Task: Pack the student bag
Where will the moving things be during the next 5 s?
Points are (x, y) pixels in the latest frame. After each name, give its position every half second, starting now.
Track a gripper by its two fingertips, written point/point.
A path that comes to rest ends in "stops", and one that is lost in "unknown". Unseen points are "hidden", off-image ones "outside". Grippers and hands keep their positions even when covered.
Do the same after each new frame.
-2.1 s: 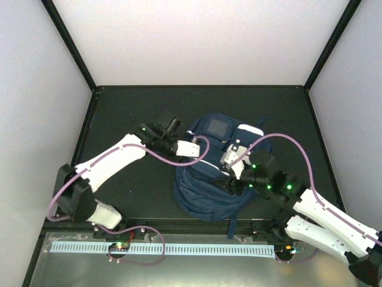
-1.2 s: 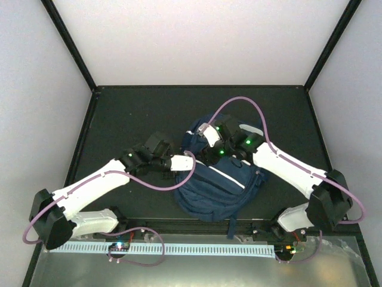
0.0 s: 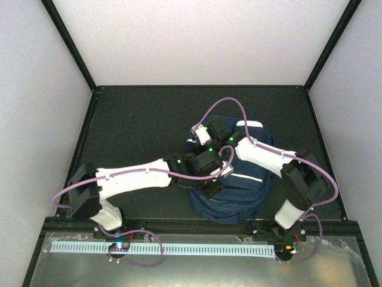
navy blue backpack: (230, 169) (230, 169) (230, 169) (230, 169) (224, 165) (203, 157) stops
left gripper: (215, 196)/(223, 188) (210, 194)/(219, 185) (200, 182)/(207, 174) (196, 169)/(197, 162) (191, 162)/(191, 158) (171, 159)/(171, 154) (174, 162)/(174, 157) (177, 164)/(177, 161) stops
right gripper: (197, 152)/(195, 149) (210, 152)/(206, 145) (234, 163)/(228, 152) (257, 163)/(254, 155) (241, 160)/(240, 155) (223, 138)/(221, 132) (206, 163)/(205, 158) (189, 189)/(189, 185) (181, 185)/(181, 181) (176, 185)/(176, 181) (183, 184)/(183, 180)

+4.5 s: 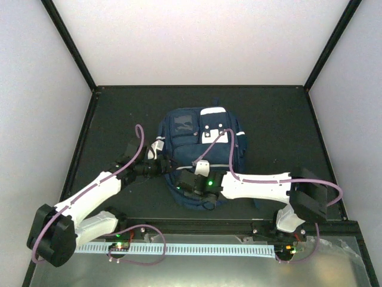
navy blue backpack: (202, 157) (202, 157) (202, 157) (201, 157) (196, 156) (195, 156) stops
left gripper: (176, 166)/(176, 163) (179, 166)/(179, 163) (178, 164)/(178, 161) (174, 161)/(174, 159) (164, 154)/(164, 150) (173, 172)/(178, 165) (191, 184)/(193, 181) (206, 179)/(206, 176) (206, 179)/(206, 176) (195, 180)/(195, 177) (197, 177)/(196, 173)
right gripper: (176, 185)/(176, 181) (184, 184)/(184, 179) (197, 183)/(197, 179) (214, 184)/(213, 180) (214, 182)/(212, 178) (211, 180)/(209, 177) (211, 179)/(209, 176) (211, 179)/(210, 176) (213, 177)/(211, 173) (216, 169)/(214, 165) (221, 159)/(219, 155)

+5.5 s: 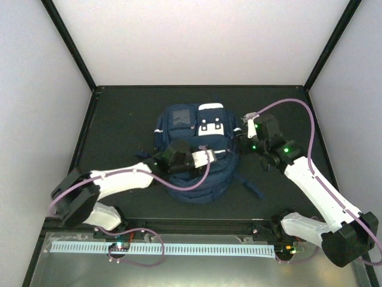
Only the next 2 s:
left gripper: (213, 166)/(212, 161) (192, 157)/(203, 140) (148, 125)/(122, 122) (141, 132)/(115, 131) (140, 133)/(115, 133)
right gripper: (235, 143)/(234, 138) (250, 145)/(253, 127) (270, 127)/(295, 132) (262, 131)/(289, 133) (262, 128)/(289, 130)

